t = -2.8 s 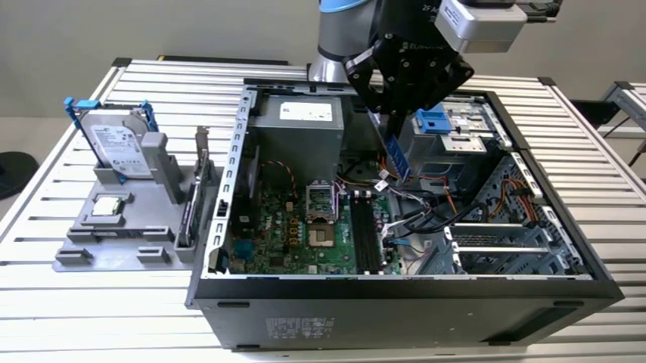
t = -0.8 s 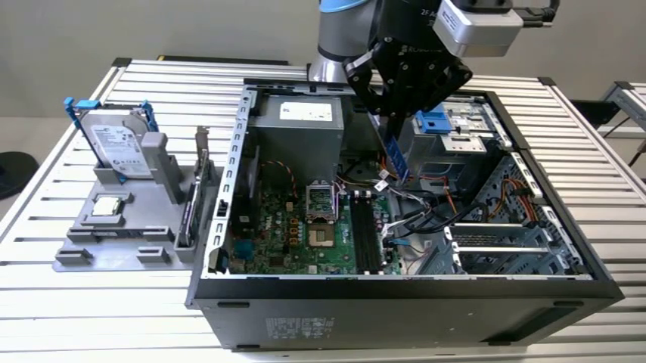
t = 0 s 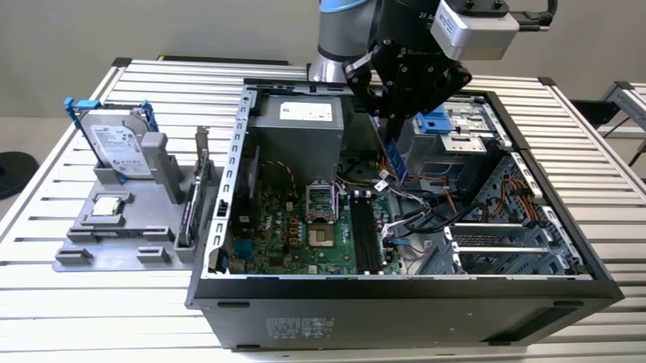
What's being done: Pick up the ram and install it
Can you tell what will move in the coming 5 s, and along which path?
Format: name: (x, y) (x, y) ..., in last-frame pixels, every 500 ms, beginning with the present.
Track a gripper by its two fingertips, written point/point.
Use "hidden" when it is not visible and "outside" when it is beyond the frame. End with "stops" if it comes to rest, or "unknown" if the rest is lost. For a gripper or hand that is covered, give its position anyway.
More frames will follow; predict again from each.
blue RAM stick: (388, 148) (388, 149) (388, 151) (388, 152) (388, 153) (388, 155) (388, 156) (389, 157) stops

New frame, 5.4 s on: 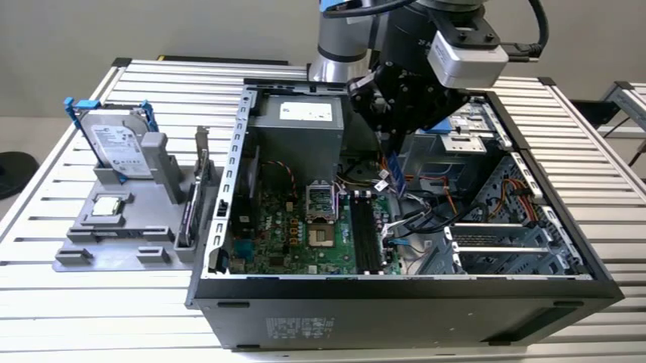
blue RAM stick: (391, 162) (390, 165) (389, 168) (389, 170) (388, 172) (388, 173) (387, 175) (387, 177) stops
gripper: (389, 151)/(389, 151) (388, 153)/(388, 153) (388, 155)/(388, 155) (387, 158)/(387, 158) (386, 160)/(386, 160) (386, 160)/(386, 160) (386, 161)/(386, 161) (385, 164)/(385, 164) stops

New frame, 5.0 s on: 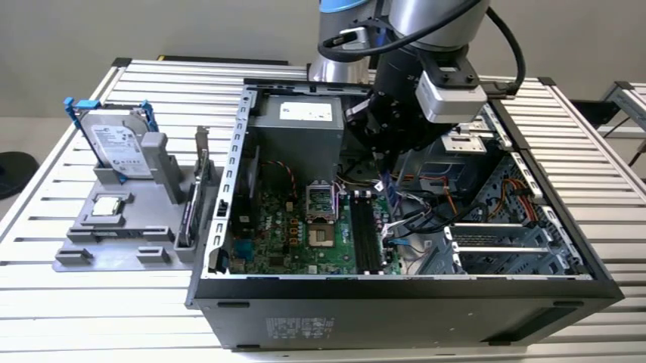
blue RAM stick: (386, 181) (386, 183) (386, 184) (386, 185) (386, 186) (387, 186) (388, 187) (388, 187) (388, 188) (388, 192) (387, 195)
gripper: (384, 168)/(384, 168) (383, 170)/(383, 170) (383, 172)/(383, 172) (383, 173)/(383, 173) (384, 173)/(384, 173) (385, 173)/(385, 173) (386, 173)/(386, 173) (387, 173)/(387, 173) (386, 175)/(386, 175) (386, 179)/(386, 179) (385, 182)/(385, 182)

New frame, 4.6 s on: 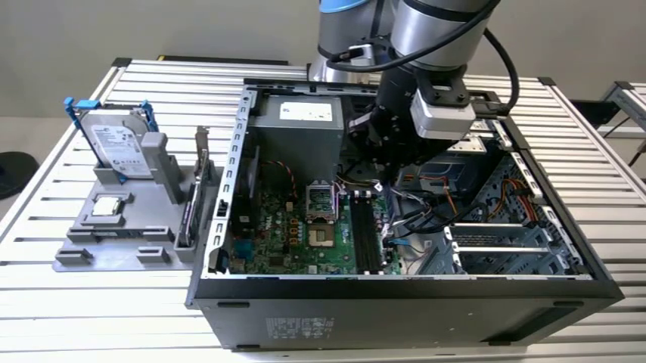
blue RAM stick: (388, 193) (387, 195) (387, 197) (387, 199) (387, 202) (387, 204) (386, 206) (386, 208) stops
gripper: (386, 180)/(386, 180) (386, 183)/(386, 183) (385, 185)/(385, 185) (385, 187)/(385, 187) (385, 189)/(385, 189) (385, 191)/(385, 191) (385, 192)/(385, 192) stops

